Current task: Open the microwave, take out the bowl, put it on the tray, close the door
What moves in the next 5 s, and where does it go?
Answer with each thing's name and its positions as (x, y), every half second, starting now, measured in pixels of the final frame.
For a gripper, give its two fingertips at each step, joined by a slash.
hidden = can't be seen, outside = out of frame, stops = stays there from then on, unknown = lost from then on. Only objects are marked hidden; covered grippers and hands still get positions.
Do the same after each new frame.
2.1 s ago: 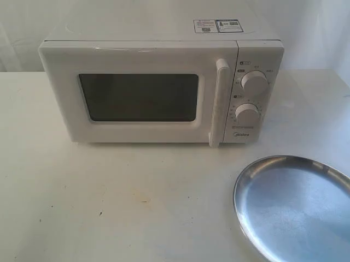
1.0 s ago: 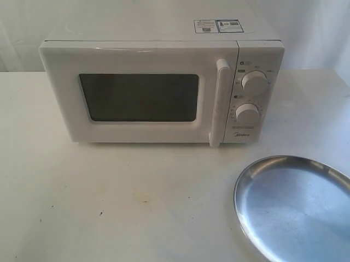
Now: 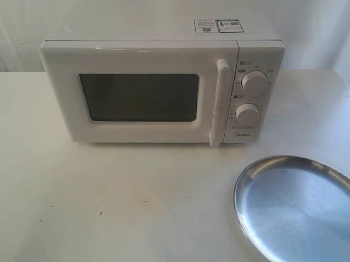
black robot gripper: outside outside outside (233, 105)/(238, 99) (231, 98)/(243, 86) (217, 105)/(228, 93) (218, 107)/(225, 100) (215, 106)/(225, 96) (214, 108)/(224, 99) (212, 106)/(223, 98) (209, 106)/(221, 99)

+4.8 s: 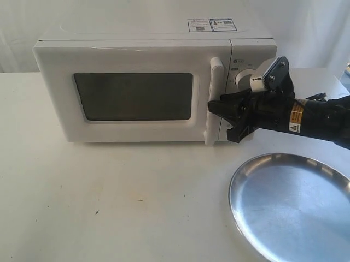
black robot gripper: (208, 106)/(220, 99) (212, 107)/(221, 100) (212, 108)/(221, 100) (198, 119)/(203, 112) (181, 132)/(183, 126) (192, 130)/(192, 125) (235, 110)/(236, 105) (224, 98)/(233, 87) (216, 95)/(228, 84) (217, 94)/(226, 87) (214, 93)/(221, 87)

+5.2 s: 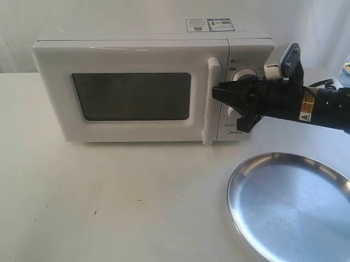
white microwave door: (133, 91) (132, 92) (128, 113) (109, 143) (83, 157) (76, 159) (79, 159) stops
black robot gripper: (213, 93)/(220, 87) (211, 95)/(219, 88) (195, 144)/(199, 137) (201, 154)/(202, 148) (170, 144)/(173, 139) (144, 142)/(146, 138) (150, 128)/(157, 120) (159, 113)/(184, 88) (153, 110)/(175, 92) (149, 106)/(159, 97) (150, 104)/(156, 99)

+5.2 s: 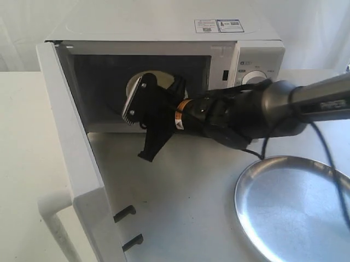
white microwave door: (80, 159) (80, 159) (80, 159) (80, 159) (80, 159) (80, 159) (80, 159) (80, 159) (98, 152) (132, 111) (139, 97)
cream patterned bowl: (156, 93) (255, 143) (304, 198) (305, 202) (307, 204) stops
black robot gripper: (151, 104)/(155, 100) (238, 154)/(241, 150) (278, 207)/(281, 203) (273, 210)/(280, 201) (253, 186)/(262, 176) (199, 125)/(205, 118) (125, 84)/(130, 76) (61, 76)/(67, 68) (53, 87)/(61, 81) (147, 76)/(154, 72) (176, 69)/(182, 65)

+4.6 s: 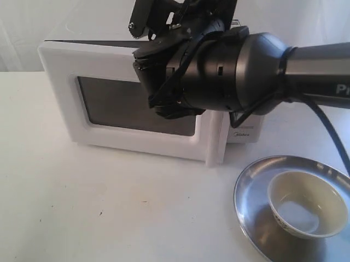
white microwave door: (138, 102) (139, 96) (140, 92) stops
black robot gripper: (167, 71)/(173, 68) (178, 68)/(184, 65) (193, 65)/(199, 61) (240, 66)/(248, 55) (294, 81)/(303, 65) outside outside outside outside outside outside

